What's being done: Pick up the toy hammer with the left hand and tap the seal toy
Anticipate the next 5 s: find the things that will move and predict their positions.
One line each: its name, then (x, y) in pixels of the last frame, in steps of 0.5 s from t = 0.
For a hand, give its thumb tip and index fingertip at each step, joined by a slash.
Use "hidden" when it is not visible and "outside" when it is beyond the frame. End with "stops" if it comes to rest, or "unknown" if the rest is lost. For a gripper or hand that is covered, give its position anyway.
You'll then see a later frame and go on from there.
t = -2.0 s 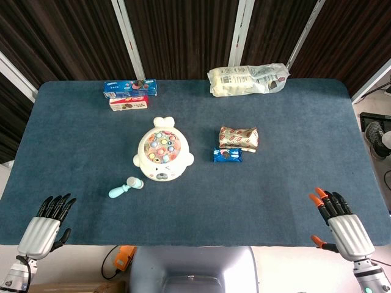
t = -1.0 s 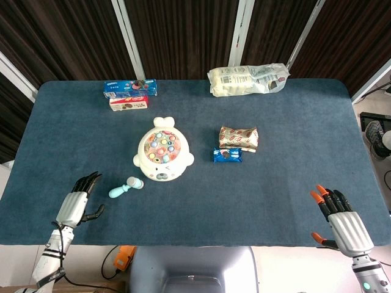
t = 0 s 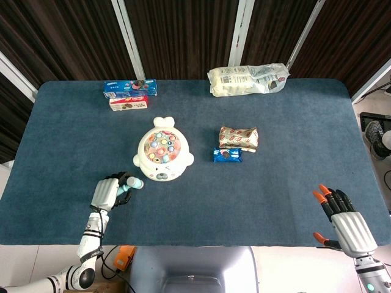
light blue toy hammer: (127, 187) (127, 187) (127, 186) (126, 186) (124, 184) (124, 178) (128, 163) (143, 154) (149, 150) (150, 146) (146, 143)
left robot hand: (130, 190)/(130, 174) (130, 190)/(129, 175) (129, 189)/(128, 176) (128, 189)/(127, 176) (126, 187)/(125, 174) (127, 181)/(124, 168) (132, 166)/(128, 153) (146, 157)/(143, 145) (152, 153)/(150, 141) (152, 150)/(150, 137) (148, 146)/(147, 134)
right robot hand: (314, 233)/(313, 191) (315, 233)/(314, 190) (315, 233)/(314, 190) (315, 233)/(314, 191) (315, 233)/(314, 191) (315, 233)/(314, 192) (316, 233)/(315, 191) (318, 232)/(318, 189) (320, 231)/(322, 188) stops

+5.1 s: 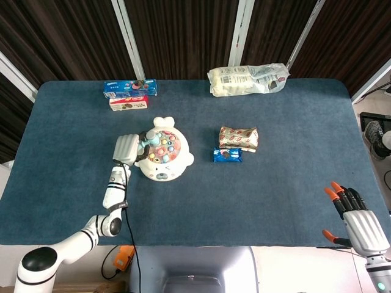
light blue toy hammer: (145, 142) (145, 143) (132, 159) (122, 173) (118, 178) stops
left robot hand: (147, 145)/(146, 133) (147, 146)/(146, 133) (134, 162)/(134, 150) (123, 177)/(124, 165) (120, 181)/(121, 169) (119, 183)/(122, 171) (119, 182)/(125, 170) (119, 182)/(125, 168) (119, 182)/(124, 166) (116, 181)/(122, 163) (109, 180)/(115, 159)
right robot hand: (323, 230)/(325, 188) (322, 231)/(323, 188) (320, 232)/(320, 190) stops

